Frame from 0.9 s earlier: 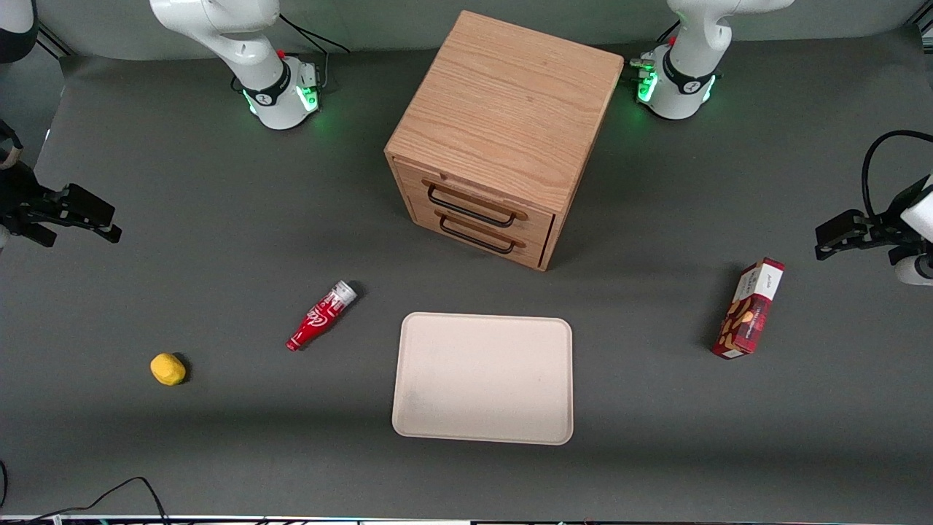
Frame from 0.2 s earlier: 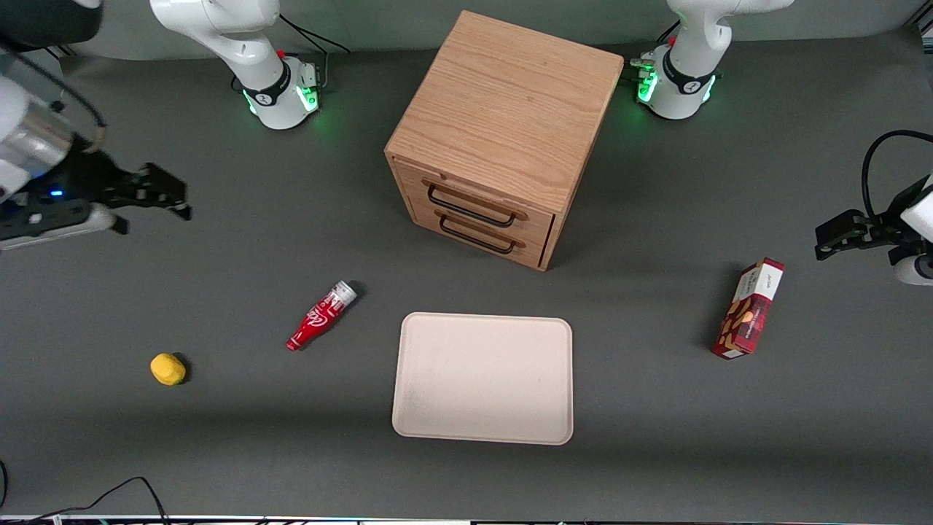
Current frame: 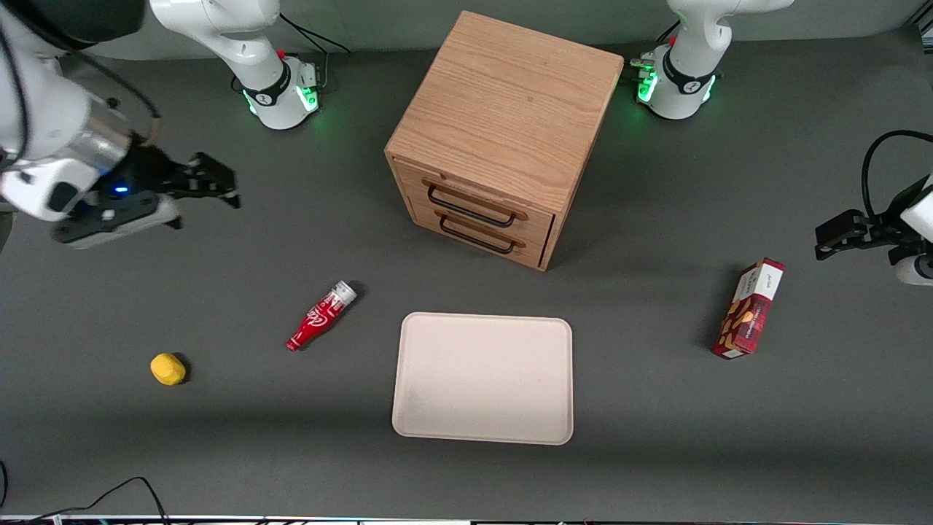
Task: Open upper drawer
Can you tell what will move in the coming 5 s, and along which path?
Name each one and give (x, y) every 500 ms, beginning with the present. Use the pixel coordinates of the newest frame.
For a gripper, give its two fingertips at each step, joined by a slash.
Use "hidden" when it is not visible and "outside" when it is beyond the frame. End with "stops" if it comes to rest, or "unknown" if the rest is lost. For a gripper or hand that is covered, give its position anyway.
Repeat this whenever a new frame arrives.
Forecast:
upper wooden drawer with black handle: (499, 136) (499, 136) (499, 136) (499, 136) (499, 136) (499, 136) (488, 156) (474, 181) (455, 209) (433, 233) (426, 241)
gripper: (180, 223)/(234, 204) (306, 218)/(349, 188) (385, 224)/(421, 192) (419, 236)/(453, 204) (443, 237)/(475, 206) (441, 242)/(473, 211) (427, 261)/(460, 231) (411, 288)/(446, 258) (384, 320)/(420, 291) (349, 343)/(387, 314) (336, 350)/(375, 322)

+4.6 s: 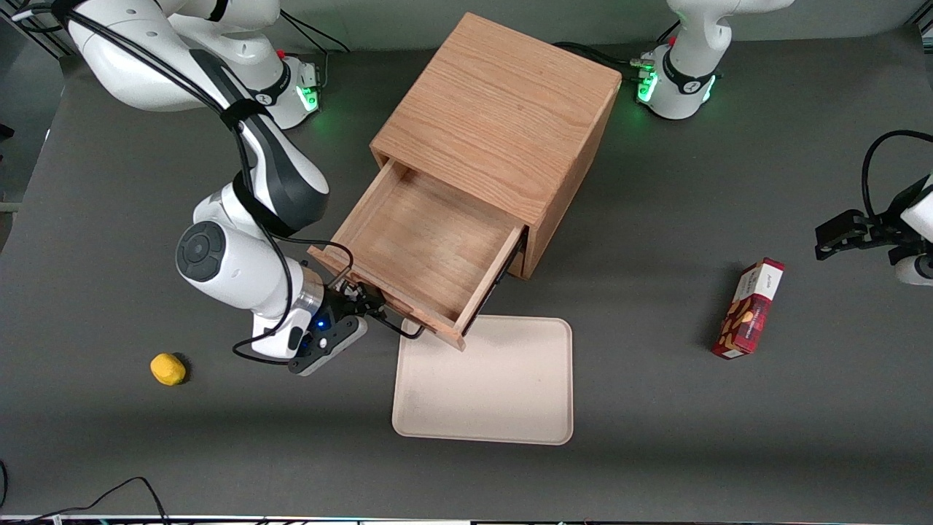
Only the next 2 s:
gripper: (344, 346)/(382, 317) (334, 350)/(372, 322) (325, 344)/(364, 320) (295, 332)/(337, 315) (136, 307)/(187, 302)

